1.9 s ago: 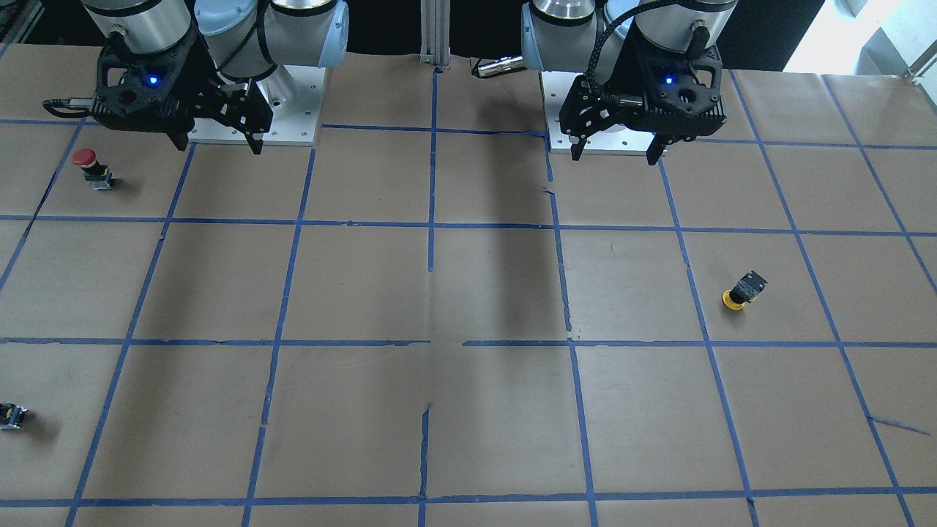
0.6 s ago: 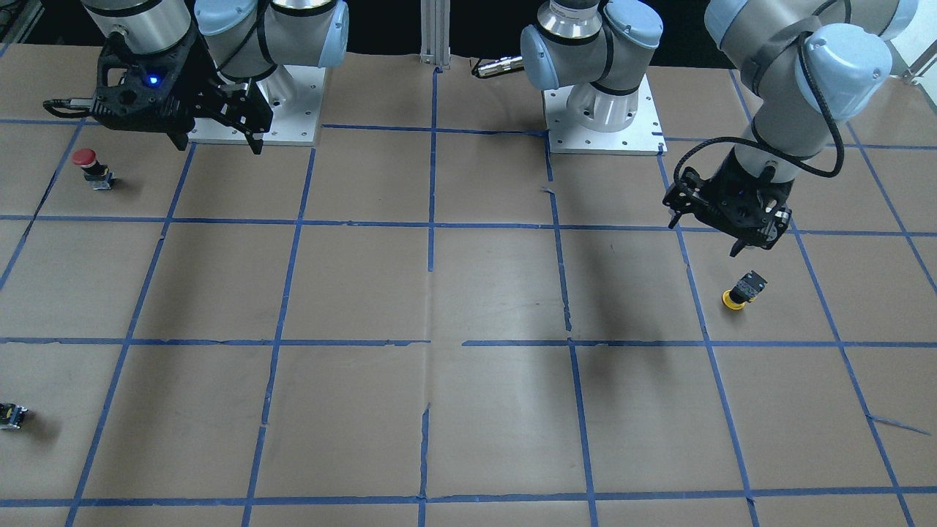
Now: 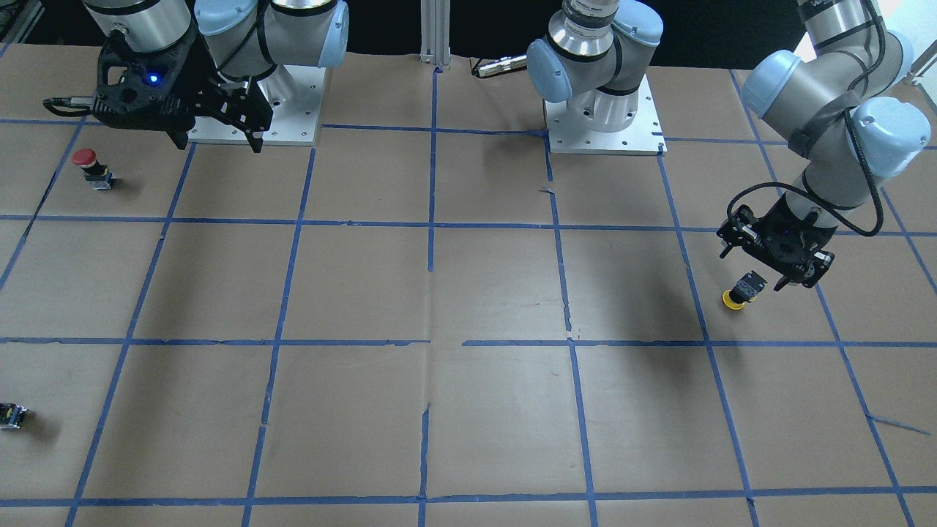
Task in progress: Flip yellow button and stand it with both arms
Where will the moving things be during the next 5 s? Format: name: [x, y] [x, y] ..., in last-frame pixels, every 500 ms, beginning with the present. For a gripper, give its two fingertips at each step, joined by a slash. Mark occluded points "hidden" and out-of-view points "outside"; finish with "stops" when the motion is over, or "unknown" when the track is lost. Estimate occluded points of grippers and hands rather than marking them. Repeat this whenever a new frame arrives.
yellow push button: [744, 291] [744, 291] [744, 291] [744, 291] [744, 291] [723, 286] [650, 266] [586, 249] [523, 233] [422, 205] [396, 192]
robot's left gripper: [772, 285]/[723, 255] [776, 297]/[731, 267] [768, 298]/[730, 269] [770, 295]/[735, 267] [766, 291]/[742, 272] [756, 287]/[739, 273] [678, 265]/[665, 248] [597, 248]/[590, 228] [511, 228]/[509, 205] [432, 206]/[432, 180] [380, 179]/[383, 150]
robot's right gripper: [256, 147]/[188, 144] [257, 147]/[188, 144] [257, 147]/[188, 144] [257, 147]/[188, 144] [257, 147]/[188, 144] [256, 147]/[187, 144] [255, 149]/[186, 146] [251, 155]/[182, 152] [250, 155]/[181, 152] [246, 159]/[177, 155] [233, 147]/[170, 147]

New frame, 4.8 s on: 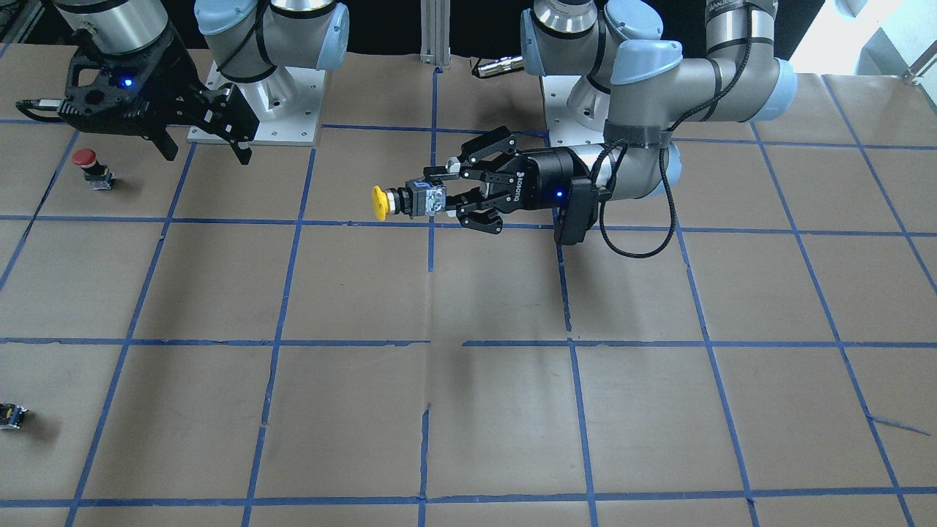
yellow push button: [408, 201] [367, 174] [325, 148] [312, 139] [308, 136] [303, 133] [302, 134] [301, 134] [270, 143] [216, 164] [163, 194]
robot's left gripper: [394, 187]/[396, 159] [356, 165]/[360, 135] [331, 148]/[335, 118] [320, 139]/[324, 109] [319, 140]/[323, 110] [320, 138]/[324, 109] [320, 138]/[324, 108] [321, 143]/[327, 102] [341, 155]/[351, 87] [468, 203]/[461, 148] [600, 198]/[572, 152]
robot's right gripper: [237, 156]/[173, 154] [229, 119]/[175, 126] [251, 95]/[227, 109] [269, 118]/[250, 125] [269, 126]/[251, 129] [282, 135]/[266, 137] [293, 138]/[281, 140] [293, 138]/[284, 140] [269, 146]/[261, 147] [206, 171]/[195, 169] [172, 202]/[148, 206]

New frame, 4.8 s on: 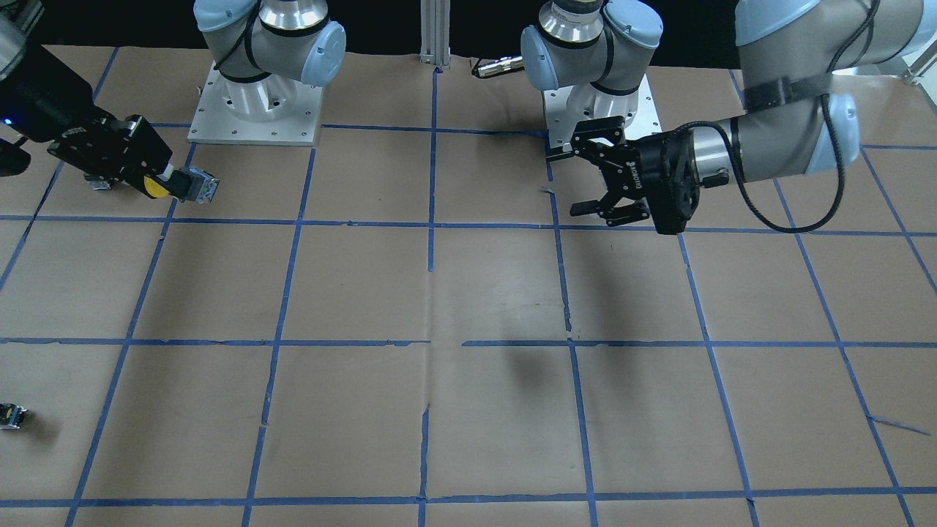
yellow push button: [182, 184] [121, 214] [64, 242] [60, 251] [56, 259] [52, 265] [52, 266] [55, 268] stops
robot's left gripper: [568, 207]/[547, 158] [639, 173]/[597, 137] [631, 171]/[572, 152] [647, 164]/[578, 157] [660, 158]/[589, 154] stops
robot's right gripper: [184, 191]/[162, 193] [132, 228]/[106, 238] [79, 238]/[56, 255] [61, 245]/[42, 264] [57, 247]/[40, 267] [66, 252]/[51, 272] [61, 254]/[46, 274] [64, 253]/[49, 274] [66, 243]/[35, 284] [45, 232]/[3, 276] [44, 205]/outside

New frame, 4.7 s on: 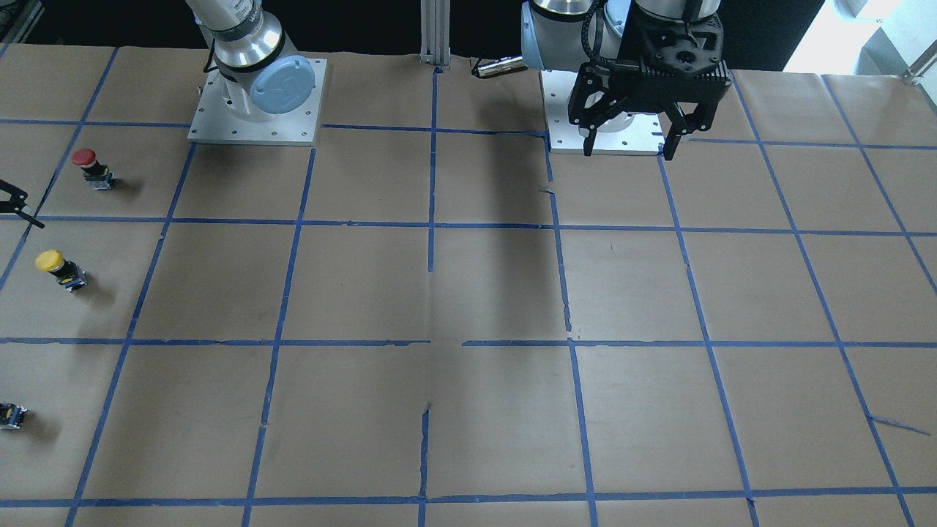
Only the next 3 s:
robot's right gripper: [39, 223]/outside [65, 188]/[6, 219] [157, 172]/[89, 179] [230, 154]/[163, 145] [248, 137]/[182, 124] [249, 142]/[184, 130] [240, 144]/[174, 129]

